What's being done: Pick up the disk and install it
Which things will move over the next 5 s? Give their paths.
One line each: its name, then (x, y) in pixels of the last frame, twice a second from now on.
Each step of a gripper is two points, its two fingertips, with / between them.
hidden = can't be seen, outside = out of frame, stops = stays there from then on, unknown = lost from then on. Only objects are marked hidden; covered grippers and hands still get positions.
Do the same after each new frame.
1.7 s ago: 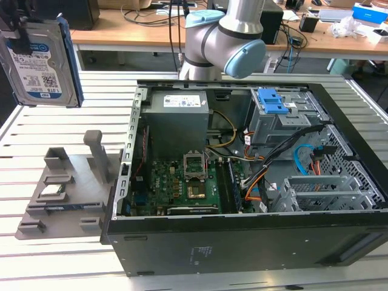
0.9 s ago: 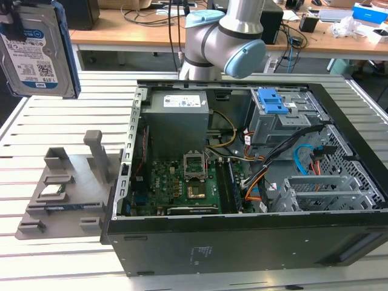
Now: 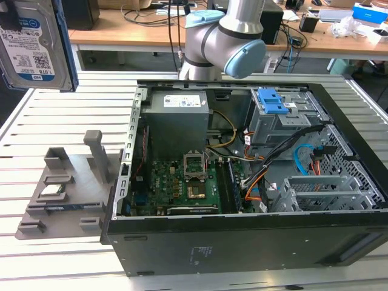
hard disk in blue caddy: (32, 42) (35, 43) (41, 43) (53, 43) (64, 43) (73, 44) (83, 44) (93, 44) (103, 44) (113, 44) (122, 44)
black robot gripper: (11, 29)/(18, 24) (15, 29)/(22, 24) (22, 30)/(28, 25) (37, 30)/(42, 25) (49, 31)/(54, 26) (60, 31)/(65, 26) (71, 31)/(76, 26) (83, 31)/(87, 26) (94, 31)/(98, 27) (105, 32)/(108, 27) (116, 32)/(118, 27)

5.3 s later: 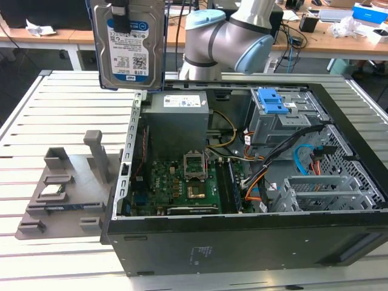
hard disk in blue caddy: (128, 44) (139, 44) (149, 44) (160, 44) (168, 44) (181, 44) (193, 45) (201, 45) (209, 45) (219, 45) (229, 45)
black robot gripper: (122, 32)/(124, 27) (133, 32)/(135, 27) (143, 32)/(145, 27) (154, 32)/(156, 27) (162, 32)/(163, 28) (176, 33)/(177, 28) (189, 33)/(189, 28) (197, 33)/(196, 29) (207, 34)/(206, 29) (217, 34)/(216, 29) (227, 35)/(225, 30)

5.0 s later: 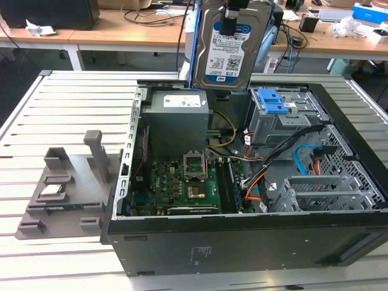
hard disk in blue caddy: (229, 45) (239, 46) (249, 46) (259, 46) (269, 46) (278, 46) (282, 46) (286, 46) (289, 47) (291, 49) (293, 51)
black robot gripper: (227, 35)/(225, 30) (238, 35)/(236, 30) (249, 35)/(246, 30) (260, 36)/(257, 31) (271, 36)/(268, 31) (280, 36)/(277, 32) (285, 36)/(281, 32) (289, 36)/(285, 32) (292, 38)/(287, 33) (294, 40)/(289, 35) (296, 43)/(291, 38)

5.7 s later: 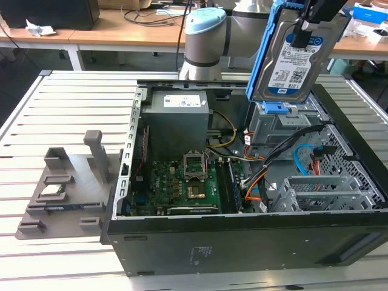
hard disk in blue caddy: (295, 54) (296, 55) (297, 57) (298, 58) (299, 59) (300, 60) (302, 63) (304, 65) (306, 68) (309, 71) (310, 74)
black robot gripper: (298, 47)/(294, 41) (300, 48)/(295, 43) (301, 50)/(296, 44) (302, 51)/(297, 46) (303, 52)/(298, 47) (304, 53)/(299, 48) (306, 56)/(301, 50) (308, 59)/(303, 53) (310, 62)/(305, 56) (313, 65)/(307, 59) (315, 68)/(309, 62)

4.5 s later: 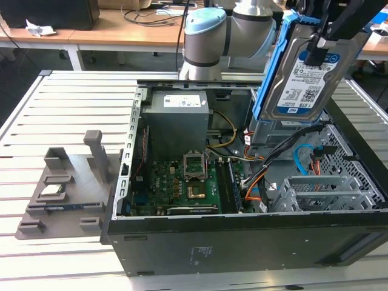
hard disk in blue caddy: (309, 71) (310, 74) (312, 77) (314, 80) (316, 82) (319, 85) (321, 88) (324, 93) (329, 101) (334, 105) (339, 109)
black robot gripper: (313, 65)/(307, 59) (315, 68)/(309, 62) (317, 71)/(312, 64) (319, 74)/(313, 67) (321, 76)/(315, 70) (323, 79)/(317, 73) (326, 82)/(319, 75) (329, 88)/(323, 80) (335, 96)/(329, 88) (341, 100)/(334, 92) (347, 104)/(340, 96)

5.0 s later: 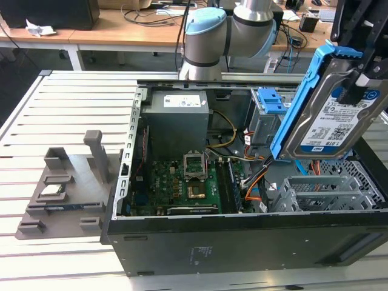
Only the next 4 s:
hard disk in blue caddy: (339, 109) (354, 109) (365, 110) (371, 111) (374, 112) (372, 117) (369, 122) (367, 127) (365, 132)
black robot gripper: (347, 104)/(340, 96) (363, 104)/(355, 96) (376, 105)/(367, 97) (381, 106)/(372, 98) (384, 107)/(375, 99) (382, 113)/(373, 105) (380, 119)/(371, 111) (377, 125)/(369, 116) (375, 129)/(367, 121)

